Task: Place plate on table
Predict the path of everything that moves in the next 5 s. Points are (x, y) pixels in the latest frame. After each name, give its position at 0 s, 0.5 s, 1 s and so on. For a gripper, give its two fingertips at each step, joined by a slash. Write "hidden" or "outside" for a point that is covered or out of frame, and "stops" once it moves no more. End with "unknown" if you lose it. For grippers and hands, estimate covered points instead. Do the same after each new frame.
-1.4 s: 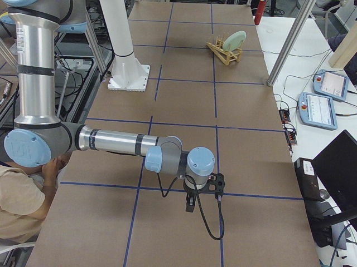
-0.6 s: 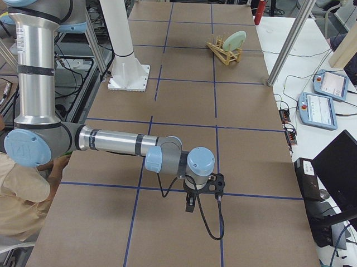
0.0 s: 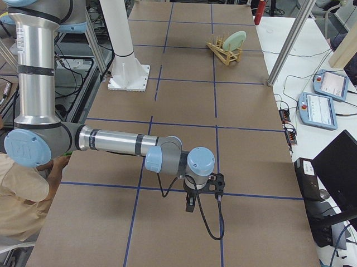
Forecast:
pale green plate: (234, 41) (234, 41) (234, 41) (234, 41) (234, 41) (234, 41) (235, 41) (235, 41) (235, 39) (234, 33) (233, 27)
right gripper: outside outside outside (219, 12)/(221, 10) (225, 20)/(228, 17) (231, 28)/(236, 24) (235, 32)/(240, 29) (237, 32)/(240, 30) (238, 30)/(240, 29) (237, 23)/(239, 22) (236, 16)/(239, 15)

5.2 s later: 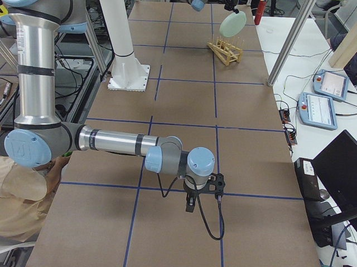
pale green plate: (233, 24) (217, 33) (201, 43) (193, 50) (186, 58) (183, 61) stops
right gripper: (236, 13)/(238, 12) (223, 26)/(225, 25) (210, 39)/(211, 38) (202, 51)/(202, 48) (194, 62)/(193, 59) outside outside outside outside outside outside

